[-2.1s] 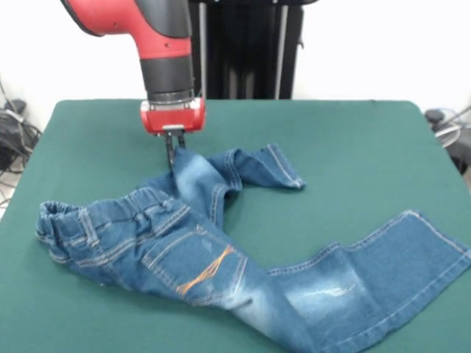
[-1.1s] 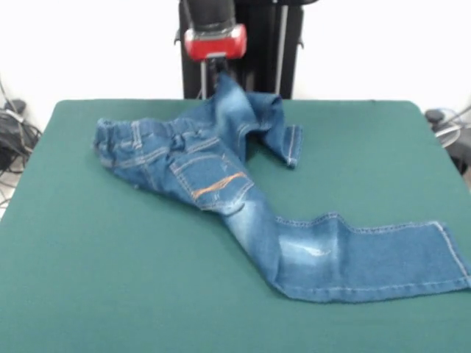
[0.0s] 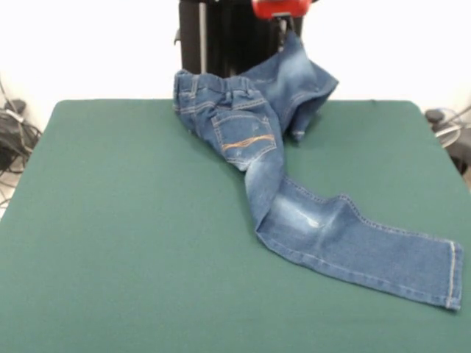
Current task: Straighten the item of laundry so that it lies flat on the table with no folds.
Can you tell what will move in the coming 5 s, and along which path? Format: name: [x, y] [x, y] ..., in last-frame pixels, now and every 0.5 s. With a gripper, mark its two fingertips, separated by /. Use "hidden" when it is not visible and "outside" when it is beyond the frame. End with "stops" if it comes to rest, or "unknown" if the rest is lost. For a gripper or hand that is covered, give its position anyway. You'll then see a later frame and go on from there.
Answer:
blue denim jeans: [305, 174] [309, 188] stops
red two-finger gripper: [282, 51]/[293, 48] [273, 48]/[302, 46] [265, 45]/[294, 43] [242, 67]/[270, 67] [219, 104]/[250, 104] [213, 128]/[246, 128] [216, 171]/[247, 169] [214, 161]/[245, 159] [204, 113]/[236, 113] [204, 103]/[235, 102] [213, 129]/[242, 124]

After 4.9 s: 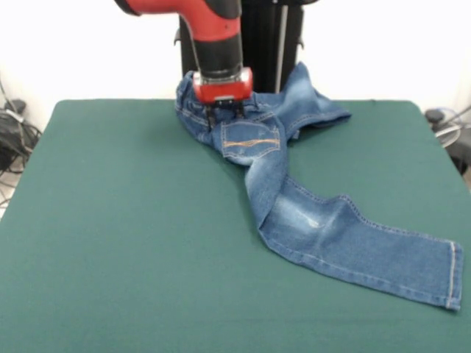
blue denim jeans: [308, 188] [308, 188] [307, 188] [307, 188] [307, 188] [307, 188] [307, 188] [307, 189] [305, 190] [300, 192] [293, 197]
red two-finger gripper: [213, 129]/[242, 124] [213, 128]/[241, 123] [213, 127]/[236, 122] [213, 124]/[229, 121] [213, 124]/[229, 121] [213, 125]/[229, 121] [213, 126]/[229, 122] [209, 126]/[224, 123] [198, 121]/[213, 118] [185, 125]/[202, 123] [176, 159]/[194, 156]

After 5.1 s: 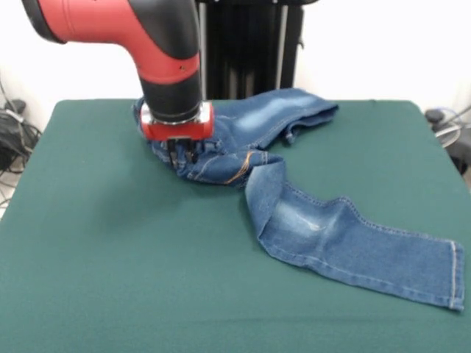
blue denim jeans: [291, 199] [287, 201] [277, 206] [251, 216] [229, 227] stops
red two-finger gripper: [174, 167]/[193, 163] [171, 181]/[191, 176] [156, 189]/[177, 184] [115, 214]/[137, 209] [74, 245]/[95, 238] [75, 260]/[96, 252] [70, 265]/[101, 251] [64, 268]/[108, 246] [73, 258]/[117, 238] [113, 217]/[155, 204] [187, 163]/[227, 154]

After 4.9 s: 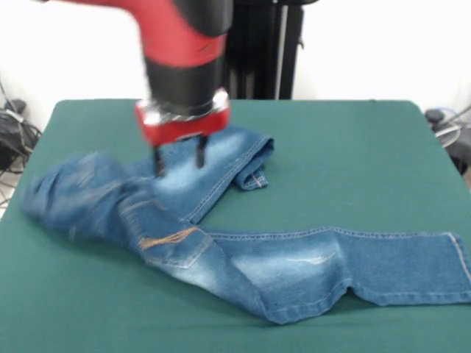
red two-finger gripper: [160, 177]/[200, 168] [241, 137]/[281, 131] [232, 165]/[273, 159] [211, 196]/[250, 192] [192, 209]/[227, 205] [189, 212]/[222, 207] [189, 212]/[222, 207] [188, 212]/[222, 207] [184, 212]/[217, 207] [168, 213]/[203, 209] [151, 214]/[189, 211]

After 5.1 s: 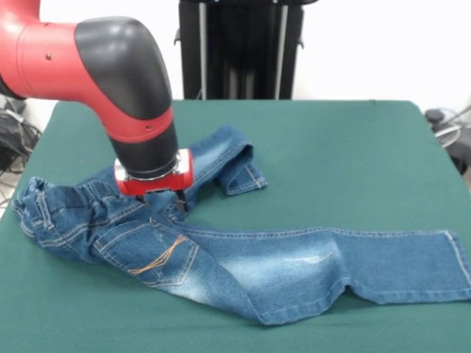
blue denim jeans: [222, 231] [217, 231] [212, 231] stops
red two-finger gripper: [146, 214]/[185, 212] [119, 207]/[159, 207] [76, 193]/[119, 193] [62, 178]/[108, 177] [100, 177]/[147, 175] [133, 208]/[175, 205] [140, 241]/[177, 238] [137, 241]/[175, 237] [135, 237]/[173, 234] [126, 213]/[171, 209] [134, 183]/[184, 180]

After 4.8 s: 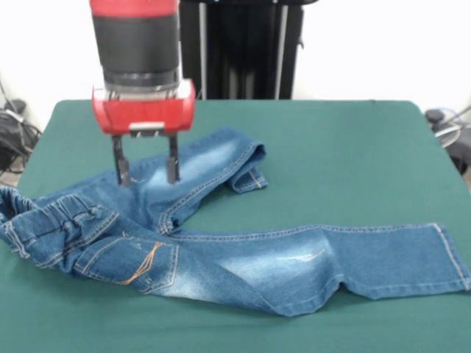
blue denim jeans: [210, 231] [210, 231] [210, 231] [201, 224] [199, 216] [199, 215] [215, 221] [228, 230] [229, 229] [236, 231] [241, 232]
red two-finger gripper: [124, 186]/[174, 183] [149, 178]/[200, 175] [165, 212]/[205, 208] [124, 201]/[159, 195] [110, 186]/[144, 182] [123, 185]/[160, 185] [172, 191]/[212, 196] [198, 187]/[241, 198] [191, 175]/[237, 185] [244, 162]/[287, 163] [272, 154]/[313, 149]

